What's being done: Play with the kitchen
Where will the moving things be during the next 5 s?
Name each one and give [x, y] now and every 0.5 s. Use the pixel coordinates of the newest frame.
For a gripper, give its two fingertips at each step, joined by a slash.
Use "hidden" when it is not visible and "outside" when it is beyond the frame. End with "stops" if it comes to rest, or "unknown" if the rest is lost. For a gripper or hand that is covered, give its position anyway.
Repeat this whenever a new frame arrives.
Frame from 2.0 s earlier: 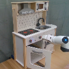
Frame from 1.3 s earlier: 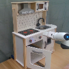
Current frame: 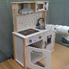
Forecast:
gripper: [46, 27]/[51, 28] [47, 24]/[51, 25] [48, 20]/[53, 21] [49, 17]/[54, 17] [49, 15]/[53, 15] [48, 13]/[52, 13] [46, 12]/[50, 12] [44, 11]/[48, 11] [42, 10]/[46, 10] [40, 9]/[43, 9] [38, 9]/[42, 9]

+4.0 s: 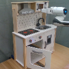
white toy microwave door: [42, 6] [42, 6] [42, 6] [42, 6] [42, 6] [42, 6] [42, 6] [42, 7] [43, 7] [43, 7] [44, 7]
gripper: [42, 10]/[46, 10] [40, 9]/[43, 9] [38, 9]/[42, 9] [38, 10]/[42, 9] [37, 9]/[41, 9] [36, 9]/[40, 9] [37, 8]/[37, 8] [39, 8]/[39, 8] [40, 8]/[40, 8] [41, 8]/[41, 8] [43, 8]/[43, 8]

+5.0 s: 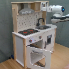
gripper: [43, 8]/[43, 8] [43, 8]/[44, 8] [42, 8]/[45, 7] [43, 4]/[46, 4] [44, 0]/[46, 1] outside outside outside outside outside/[42, 0] outside/[42, 1]

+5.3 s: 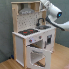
gripper: outside/[42, 2] outside/[42, 2] outside/[42, 3] outside/[42, 4] outside/[41, 6] outside/[40, 6] outside/[39, 6] outside/[38, 6] outside/[37, 6] outside/[36, 7] [37, 1]/[37, 7]

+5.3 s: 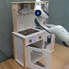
white toy microwave door: [43, 7] [43, 7] [43, 7] [44, 7] [45, 7] [46, 7] [48, 7] hidden hidden hidden hidden
gripper: [38, 2]/[38, 9] [39, 5]/[39, 8] [39, 7]/[39, 7] [40, 7]/[40, 7] [44, 7]/[44, 7] [46, 8]/[46, 8] [48, 8]/[48, 8] [48, 8]/[48, 8] [48, 5]/[48, 11] [47, 4]/[46, 11] [44, 3]/[45, 10]

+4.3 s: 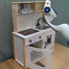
gripper: [48, 5]/[47, 11] [45, 4]/[45, 10] [43, 3]/[44, 10] [42, 3]/[44, 10] [41, 4]/[44, 10] [39, 6]/[43, 11] [36, 9]/[41, 14] [35, 13]/[40, 16] [35, 16]/[39, 19] [35, 19]/[39, 21] [36, 20]/[40, 22]

